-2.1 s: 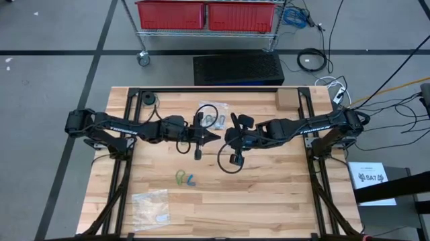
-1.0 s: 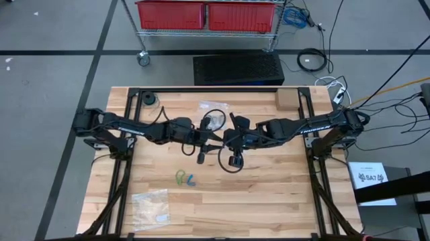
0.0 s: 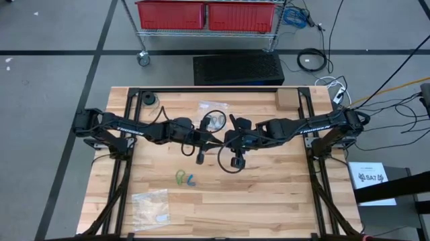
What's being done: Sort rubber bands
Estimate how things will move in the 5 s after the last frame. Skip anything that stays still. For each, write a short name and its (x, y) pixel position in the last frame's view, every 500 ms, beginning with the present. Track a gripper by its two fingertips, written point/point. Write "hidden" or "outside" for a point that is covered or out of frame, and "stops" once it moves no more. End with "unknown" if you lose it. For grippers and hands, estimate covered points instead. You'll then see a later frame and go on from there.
robot's left gripper: (224, 144)/(224, 145) (224, 143)/(224, 143) (223, 141)/(223, 141) (220, 136)/(220, 136) (217, 134)/(217, 134) (217, 133)/(217, 133) (216, 135)/(216, 135) stops
robot's right gripper: (227, 146)/(227, 145) (228, 146)/(228, 146) (233, 148)/(233, 148) (238, 154)/(238, 154) (241, 156)/(241, 156) (240, 160)/(242, 152) (245, 151)/(247, 143) (237, 146)/(237, 145) (227, 140)/(227, 140) (221, 142)/(221, 142) (221, 145)/(221, 145)

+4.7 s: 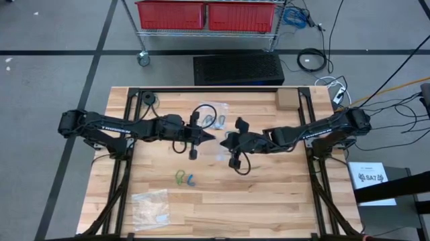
robot's right gripper: (220, 143)/(220, 143) (222, 143)/(222, 143) (225, 138)/(225, 138) (222, 141)/(222, 141) (223, 135)/(223, 135) (219, 138)/(219, 138) (214, 142)/(214, 142) (212, 144)/(212, 144) (209, 141)/(211, 138) (214, 151)/(215, 144) (213, 142)/(213, 141)

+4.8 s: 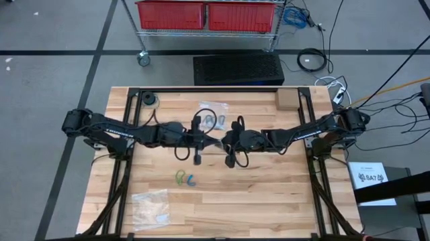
clear plastic bag: (223, 146) (223, 147) (222, 148) (221, 149) (221, 150) (219, 150) (215, 150) (211, 150) (207, 149) (207, 148) (208, 146)
robot's left gripper: (219, 141)/(219, 141) (220, 139)/(220, 139) (220, 141)/(220, 141) (215, 143)/(215, 143) (219, 147)/(219, 147) (217, 145)/(217, 145) (214, 145)/(214, 145) (205, 144)/(205, 144) (197, 147)/(197, 147) (197, 145)/(197, 145) (198, 142)/(198, 142)
robot's right gripper: (215, 144)/(215, 143) (209, 142)/(209, 142) (211, 151)/(213, 143) (215, 152)/(216, 144) (216, 152)/(218, 143) (219, 153)/(221, 141) (232, 147)/(235, 135) (238, 144)/(243, 134) (240, 141)/(245, 130) (240, 140)/(241, 136) (248, 140)/(248, 140)

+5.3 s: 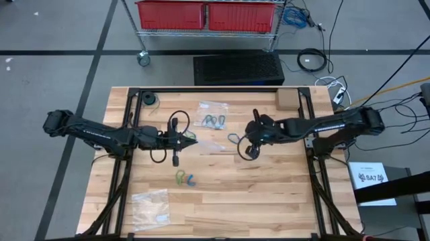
clear plastic bag: (209, 144) (210, 144) (210, 145) (210, 145) (209, 144) (209, 144) (209, 143) (209, 141) (209, 138) (201, 131) (191, 125)
green rubber band: hidden (225, 135) (213, 137) (211, 141) (210, 142) (208, 142) (208, 141) (209, 139) (208, 136) (202, 130) (192, 123)
robot's left gripper: (198, 142)/(198, 142) (199, 141)/(199, 141) (199, 141)/(199, 141) (199, 141)/(199, 141) (199, 141)/(199, 141) (199, 142)/(199, 142) (199, 142)/(199, 142) (199, 139)/(199, 139) (199, 137)/(199, 137) (191, 126)/(191, 126) (175, 117)/(175, 117)
robot's right gripper: (247, 137)/(247, 137) (225, 136)/(225, 136) (212, 140)/(212, 140) (211, 142)/(211, 142) (210, 144)/(210, 144) (210, 141)/(210, 141) (209, 142)/(209, 142) (207, 146)/(208, 139) (209, 147)/(210, 137) (226, 144)/(226, 137) (214, 154)/(214, 154)

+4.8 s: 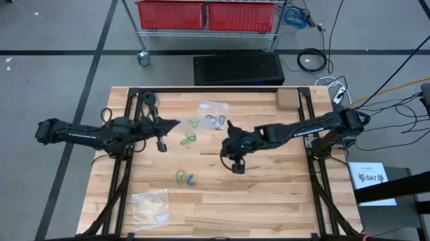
clear plastic bag: (192, 126) (190, 123) (188, 120) (185, 116) (185, 117) (185, 119) (189, 125) (191, 127) stops
green rubber band: (193, 123) (191, 122) (188, 120) (185, 118) (185, 120) (184, 122) (188, 126) (191, 126) stops
green rubber band: (189, 139) (189, 139) (189, 139) (189, 139) (188, 140) (189, 142) (190, 133) (191, 131) (191, 130) (190, 135) (190, 136)
blue rubber band: (189, 135) (189, 135) (189, 135) (189, 135) hidden (189, 144) stops
robot's left gripper: (180, 121)/(180, 121) (171, 116)/(171, 116) (171, 116)/(171, 116) (172, 117)/(172, 117) (172, 117)/(172, 117) (172, 117)/(172, 117) (177, 124)/(177, 124) (181, 126)/(181, 126) stops
robot's right gripper: (222, 155)/(222, 155) (199, 149)/(199, 146) (189, 142)/(190, 135) (190, 139)/(190, 136) (188, 142)/(188, 141) (190, 140)/(190, 140) (196, 130)/(196, 130) (200, 123)/(200, 123) (200, 127)/(200, 127) (199, 123)/(199, 123) (197, 122)/(197, 122)

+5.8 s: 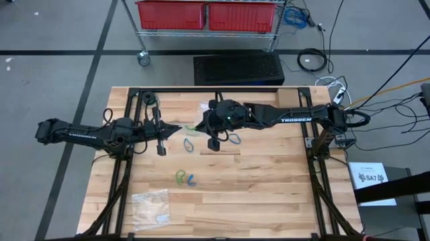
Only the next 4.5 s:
clear plastic bag: (193, 130) (191, 130) (194, 130) (193, 127) (192, 125) (189, 123) stops
green rubber band: (192, 133) (186, 135) (189, 135) (190, 132) (189, 130) (187, 128) stops
robot's left gripper: (182, 127)/(182, 127) (182, 127)/(182, 127) (183, 127)/(183, 127) (181, 123)/(181, 123) (178, 121)/(178, 121) (175, 119)/(175, 119) stops
robot's right gripper: (195, 128)/(195, 128) (194, 128)/(194, 127) (192, 132)/(193, 125) (211, 131)/(211, 129) (199, 158)/(199, 158) (185, 175)/(183, 170) (180, 181)/(177, 174) (183, 183)/(180, 176) (179, 179)/(179, 178) (180, 179)/(178, 176)

